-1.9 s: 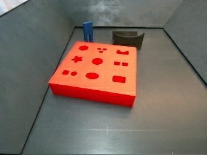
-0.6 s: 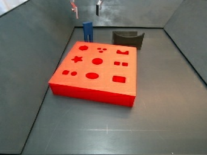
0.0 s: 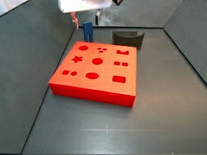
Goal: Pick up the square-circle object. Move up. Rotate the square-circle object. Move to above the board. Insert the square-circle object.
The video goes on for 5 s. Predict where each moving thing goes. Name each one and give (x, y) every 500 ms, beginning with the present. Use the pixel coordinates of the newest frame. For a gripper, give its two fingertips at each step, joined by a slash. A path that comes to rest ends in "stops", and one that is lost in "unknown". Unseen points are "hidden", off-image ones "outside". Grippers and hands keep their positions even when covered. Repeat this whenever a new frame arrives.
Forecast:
blue two-pronged square-circle peg: (88, 33) (88, 33) (86, 33) (88, 31) (88, 23) (88, 14) (90, 2) (90, 0) stops
gripper: (97, 27)/(79, 30) (92, 30)/(82, 33) (90, 30)/(82, 32) (91, 30)/(84, 32) (91, 21)/(83, 23) (93, 9)/(85, 11) outside outside stops

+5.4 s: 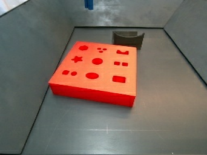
blue two-pronged square-circle peg: (88, 0) (88, 0) (88, 0) (88, 0) (88, 0) (88, 0) (89, 0) (89, 5) (90, 10) (90, 21) (91, 33)
gripper: outside outside outside outside outside outside outside outside (85, 5)/(95, 5) (86, 20)/(96, 20) (87, 32)/(96, 33)

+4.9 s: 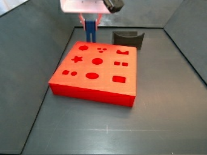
gripper: (87, 30)/(96, 30) (88, 33)/(96, 33) (82, 27)/(102, 27) (80, 16)/(101, 16) (81, 18)/(101, 15) (82, 19)/(99, 14) (85, 20)/(96, 13) (89, 20)/(93, 13) (92, 20)/(89, 13) (96, 20)/(86, 13) (99, 19)/(83, 14)

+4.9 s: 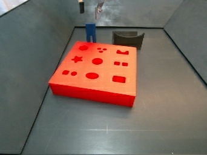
blue two-pronged square-circle peg: (91, 34) (91, 34) (91, 34) (91, 34) (91, 34) (90, 26) (88, 11) hidden hidden hidden hidden
gripper: (98, 19)/(84, 14) (100, 18)/(82, 15) (101, 17)/(80, 16) (100, 23)/(80, 23) (100, 35)/(81, 34) (95, 27)/(86, 27) (93, 9)/(84, 10) outside outside outside outside

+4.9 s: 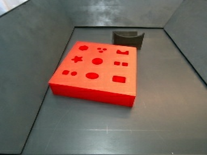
blue two-pronged square-circle peg: hidden hidden hidden hidden (85, 0) (76, 15) (65, 36) (63, 45) (65, 52) (65, 55) (64, 56)
gripper: outside outside outside outside outside (85, 21)/(70, 21) (74, 41)/(59, 40) (72, 49)/(57, 48) (76, 56)/(62, 55) (74, 59)/(60, 58) (73, 60)/(59, 58)

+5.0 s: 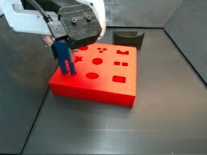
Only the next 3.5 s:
blue two-pronged square-circle peg: (64, 56) (63, 56) (65, 57) (66, 60) (65, 62) (69, 64) (74, 63) (78, 64)
red board with shaped holes: (96, 72) (96, 72) (96, 72) (97, 72) (97, 74) (99, 76) (103, 74) (106, 74)
gripper: (73, 60)/(59, 58) (72, 61)/(58, 59) (74, 62)/(61, 60) (74, 64)/(61, 62) (73, 67)/(60, 65) (78, 68)/(65, 66) (83, 66)/(69, 65) (86, 69)/(72, 68)

